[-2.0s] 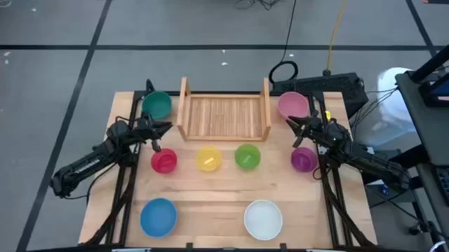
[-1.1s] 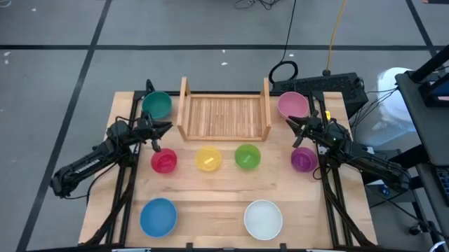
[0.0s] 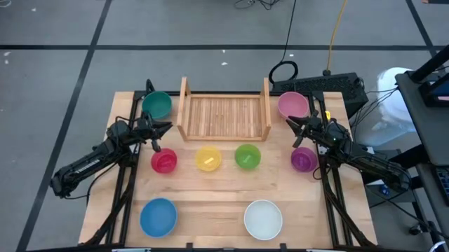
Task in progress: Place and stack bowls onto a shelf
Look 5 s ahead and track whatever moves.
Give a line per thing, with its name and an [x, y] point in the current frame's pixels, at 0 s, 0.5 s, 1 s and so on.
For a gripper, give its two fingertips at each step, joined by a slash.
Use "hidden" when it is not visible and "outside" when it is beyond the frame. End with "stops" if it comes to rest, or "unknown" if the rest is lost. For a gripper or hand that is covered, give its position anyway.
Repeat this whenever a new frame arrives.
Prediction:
robot's right gripper: [286, 121]/[288, 118] [286, 121]/[288, 118] [285, 124]/[286, 121] [298, 122]/[300, 119] [296, 126]/[297, 122] [293, 122]/[294, 118] stops

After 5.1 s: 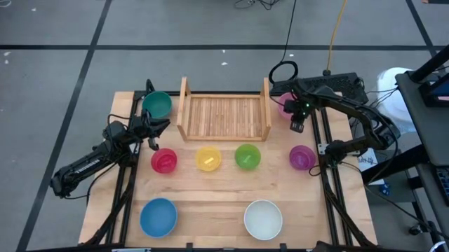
pink bowl: [293, 107] [296, 106] [303, 99] [303, 87] [291, 75] [253, 73] [239, 79] [242, 90] [245, 99] [249, 102] [248, 102]
robot's right gripper: [291, 120]/[292, 117] [293, 118]/[293, 117] [296, 115]/[296, 114] [304, 99]/[304, 99] [285, 92]/[285, 92] [249, 90]/[249, 90] [236, 96]/[236, 96] [238, 105]/[238, 105] [241, 109]/[241, 109] [243, 113]/[243, 113] [244, 114]/[244, 113]

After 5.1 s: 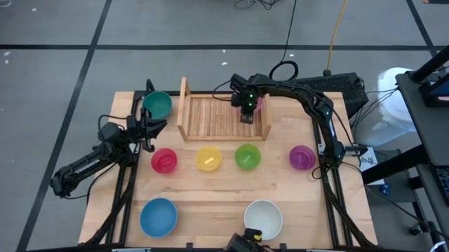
robot's left gripper: [167, 121]/[168, 124] [167, 121]/[168, 124] [167, 121]/[167, 123] [167, 121]/[167, 123] [162, 119]/[161, 121] [157, 120]/[158, 122] [147, 118]/[148, 120] [154, 116]/[155, 117] [154, 112]/[156, 114] [151, 108]/[155, 110] [145, 114]/[149, 114]
robot's right gripper: [244, 114]/[244, 113] [246, 108]/[246, 102] [248, 93]/[249, 87] [256, 85]/[257, 78] [259, 83]/[261, 76] [263, 83]/[264, 76] [275, 79]/[277, 71] stops

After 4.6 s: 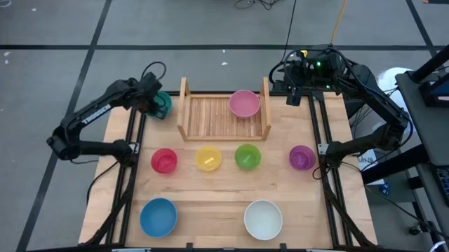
robot's left gripper: [152, 110]/[155, 111] [144, 113]/[149, 113] [145, 119]/[149, 117] [153, 120]/[156, 118] [152, 120]/[155, 117] [151, 119]/[154, 117] [151, 127]/[154, 124] [152, 118]/[155, 115] [157, 115]/[159, 112] [158, 116]/[160, 113] [149, 123]/[152, 120]

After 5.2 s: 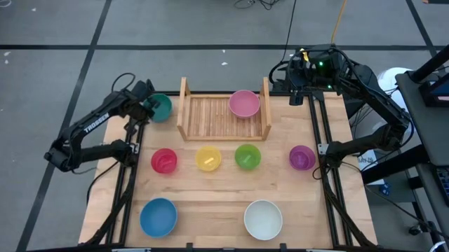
teal bowl: [157, 108] [157, 108] [157, 108] [158, 108] [158, 108] [161, 108] [164, 110] [158, 98] [150, 84] [162, 73] [189, 70]
robot's left gripper: [150, 122]/[152, 119] [150, 123]/[153, 120] [148, 122]/[151, 119] [153, 119]/[156, 116] [153, 122]/[156, 119] [153, 121]/[156, 119] [153, 118]/[153, 118] [146, 107]/[146, 107] [136, 87]/[136, 87] [145, 68]/[145, 68] [176, 63]/[177, 64]
robot's right gripper: [278, 78]/[279, 69] [278, 78]/[279, 69] [278, 77]/[279, 69] [278, 77]/[279, 69] [278, 78]/[279, 69] [278, 78]/[279, 69] [278, 78]/[279, 69] [278, 77]/[279, 69] [284, 69]/[287, 61] [299, 60]/[305, 52] [310, 59]/[316, 52]

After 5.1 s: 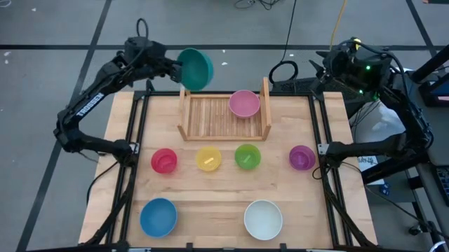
teal bowl: [194, 69] [214, 81] [229, 92] [239, 94] [241, 96] [242, 97] [242, 98] [242, 98] [244, 102] [247, 102] [248, 105]
robot's left gripper: [182, 62]/[183, 63] [203, 73]/[203, 73] [220, 82]/[220, 82] [230, 86]/[231, 86] [231, 81]/[231, 81] [231, 86]/[231, 86] [233, 90]/[233, 90] [232, 90]/[232, 90] [233, 97]/[234, 97] [237, 93]/[239, 93] [236, 99]/[237, 100]
robot's right gripper: [311, 59]/[317, 52] [318, 62]/[325, 55] [332, 70]/[337, 64] [337, 71]/[342, 66] stops

